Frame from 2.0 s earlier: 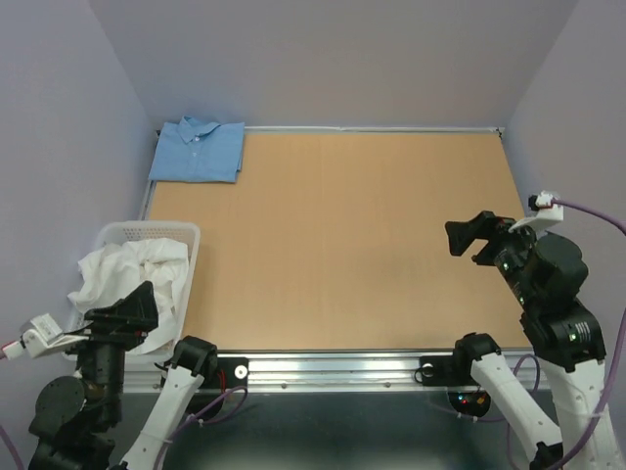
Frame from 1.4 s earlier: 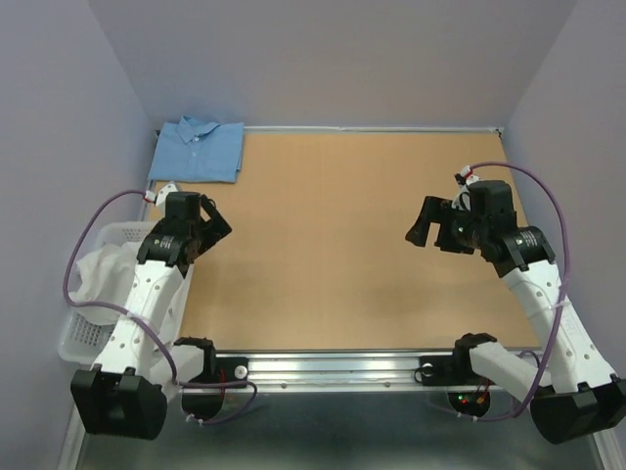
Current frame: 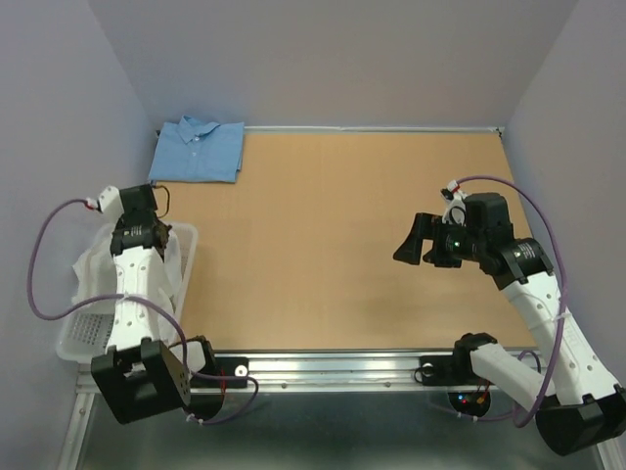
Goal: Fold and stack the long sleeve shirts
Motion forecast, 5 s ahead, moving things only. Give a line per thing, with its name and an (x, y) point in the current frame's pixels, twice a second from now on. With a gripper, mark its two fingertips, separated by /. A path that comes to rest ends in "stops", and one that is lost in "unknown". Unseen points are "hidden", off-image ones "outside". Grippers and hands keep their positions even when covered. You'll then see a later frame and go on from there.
white long sleeve shirt: (130, 274) (209, 245) (297, 222) (368, 204) (368, 204) (368, 204) (369, 204) (370, 179) (365, 167) (362, 176) (363, 136)
robot's left gripper: (153, 235)/(153, 235) (198, 98)/(198, 98) (360, 133)/(361, 133) (298, 217)/(325, 212) (288, 224)/(312, 217) (302, 226)/(325, 220) (311, 217)/(334, 211) (299, 158)/(299, 158) (263, 114)/(263, 114) (267, 125)/(267, 125) (250, 112)/(250, 112)
robot's right gripper: (393, 255)/(420, 257) (386, 261)/(412, 262) (401, 245)/(432, 247) (402, 237)/(434, 241) (380, 227)/(408, 233) (382, 228)/(408, 234) (389, 231)/(404, 234) (427, 188)/(427, 188) (473, 113)/(473, 113) (441, 135)/(441, 135) (454, 116)/(454, 116)

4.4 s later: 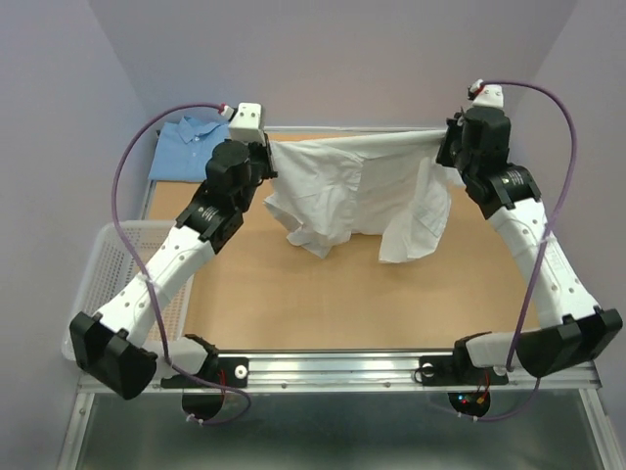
white long sleeve shirt: (362, 189) (364, 140) (350, 203) (345, 223) (345, 223) (347, 224) (348, 222) (347, 231) stops
robot's left gripper: (268, 143)/(268, 143) (253, 81)/(253, 81) (261, 234)/(270, 232) (257, 204)/(281, 194) (253, 229)/(273, 219) (261, 240)/(269, 236) (266, 239)/(267, 238) (260, 252)/(262, 251) (267, 216)/(285, 210) (287, 230)/(300, 226) (288, 231)/(300, 227)
robot's right gripper: (448, 141)/(448, 141) (456, 88)/(456, 88) (395, 241)/(417, 245) (422, 199)/(446, 209) (431, 211)/(447, 223) (419, 200)/(428, 206) (446, 182)/(446, 182) (467, 135)/(485, 146) (411, 220)/(426, 233) (400, 230)/(411, 244) (389, 228)/(399, 240)

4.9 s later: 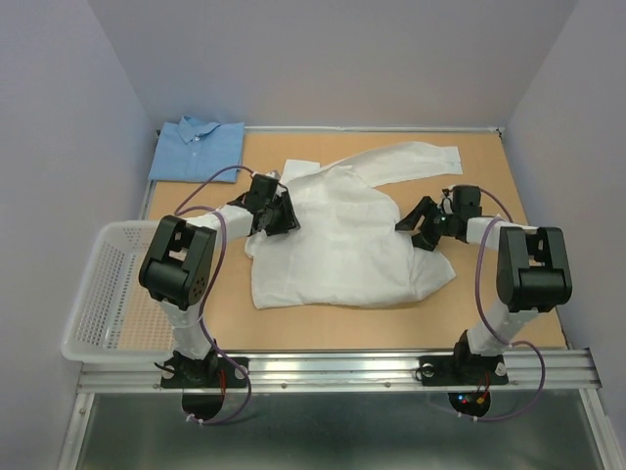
white long sleeve shirt: (345, 233) (344, 233) (348, 226) (352, 223) (352, 225) (352, 225) (351, 225) (353, 210) (363, 215) stops
robot's left gripper: (288, 230)/(300, 227) (286, 237)/(297, 234) (284, 240)/(295, 237) (280, 243)/(291, 240) (270, 225)/(284, 221) (269, 235)/(282, 231) (267, 238)/(280, 234) (252, 229)/(264, 224) (253, 231)/(269, 225) (259, 257)/(278, 249) (261, 250)/(275, 244)
robot's right gripper: (393, 227)/(403, 240) (389, 225)/(389, 225) (418, 164)/(418, 164) (386, 209)/(414, 210) (441, 234)/(460, 251) (425, 232)/(442, 251) (427, 231)/(433, 235) (473, 186)/(473, 186) (465, 225)/(483, 239) (388, 241)/(416, 242) (319, 301)/(338, 285)

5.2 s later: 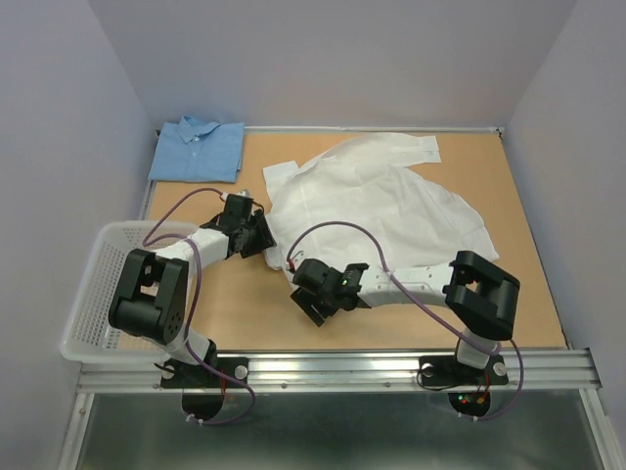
white long sleeve shirt: (366, 218) (367, 216) (372, 210) (381, 222) (384, 221) (384, 221) (384, 221) (384, 221) (389, 221) stops
robot's left gripper: (261, 250)/(275, 243) (260, 249)/(275, 243) (245, 196)/(264, 192) (271, 227)/(290, 227) (274, 203)/(295, 206) (266, 197)/(285, 202) (270, 196)/(287, 204) (272, 198)/(288, 205) (280, 211)/(288, 215) (296, 202)/(296, 202) (303, 197)/(303, 197)
robot's right gripper: (315, 312)/(331, 295) (321, 293)/(321, 293) (309, 205)/(309, 205) (366, 200)/(366, 200) (370, 203)/(379, 205) (378, 207)/(400, 210) (380, 221)/(401, 224) (380, 220)/(401, 224) (378, 221)/(399, 225) (386, 217)/(407, 220) (400, 207)/(424, 211)

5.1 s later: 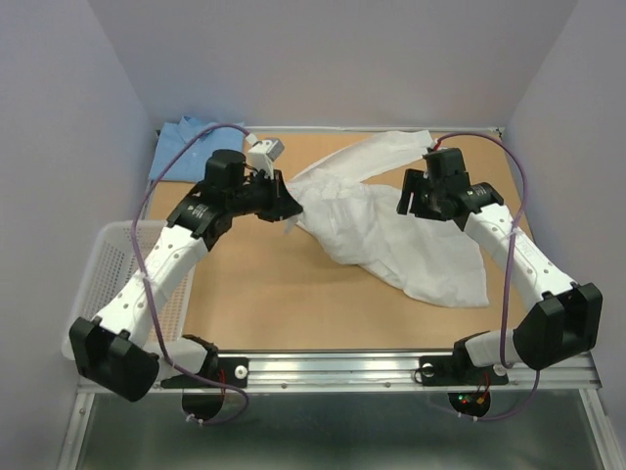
white long sleeve shirt: (392, 220) (381, 222) (370, 232) (367, 234) (367, 233) (367, 231) (367, 228) (363, 234) (358, 243) stops
robot's left gripper: (302, 209)/(302, 209) (248, 215)/(248, 215) (236, 248)/(256, 240) (280, 214)/(304, 207) (316, 205)/(338, 202) (322, 209)/(322, 209) (290, 200)/(290, 200) (269, 278)/(269, 278) (277, 216)/(301, 210) (289, 227)/(311, 224) (289, 229)/(310, 226)
robot's right gripper: (400, 207)/(424, 211) (397, 211)/(418, 214) (395, 213)/(416, 216) (420, 209)/(442, 216) (418, 216)/(441, 223) (412, 230)/(433, 239) (431, 231)/(447, 246) (443, 224)/(458, 241) (444, 184)/(459, 193) (414, 205)/(436, 214) (402, 217)/(423, 224)

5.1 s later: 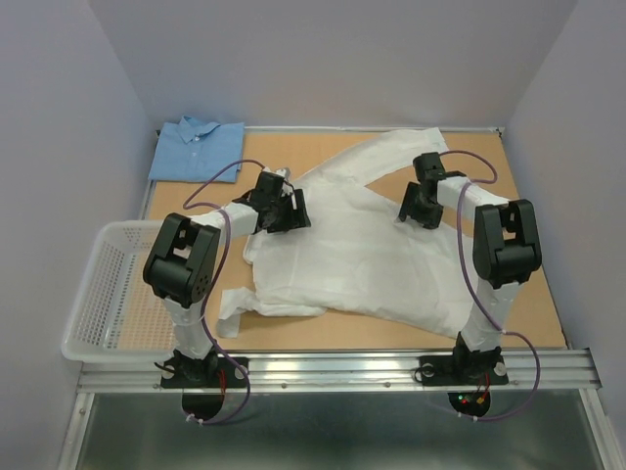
robot's left gripper: (290, 229)/(310, 226) (289, 231)/(310, 227) (286, 235)/(306, 230) (273, 243)/(294, 238) (273, 243)/(294, 238) (273, 243)/(294, 238) (274, 243)/(295, 238) (271, 243)/(294, 239) (272, 203)/(296, 198) (279, 201)/(300, 194) (263, 197)/(283, 187)
robot's right gripper: (406, 223)/(425, 228) (426, 220)/(426, 220) (432, 188)/(454, 195) (435, 215)/(452, 224) (405, 216)/(428, 220) (414, 214)/(421, 214) (444, 182)/(444, 182) (446, 168)/(476, 170) (424, 208)/(448, 221) (428, 243)/(447, 262) (449, 259)/(468, 282)

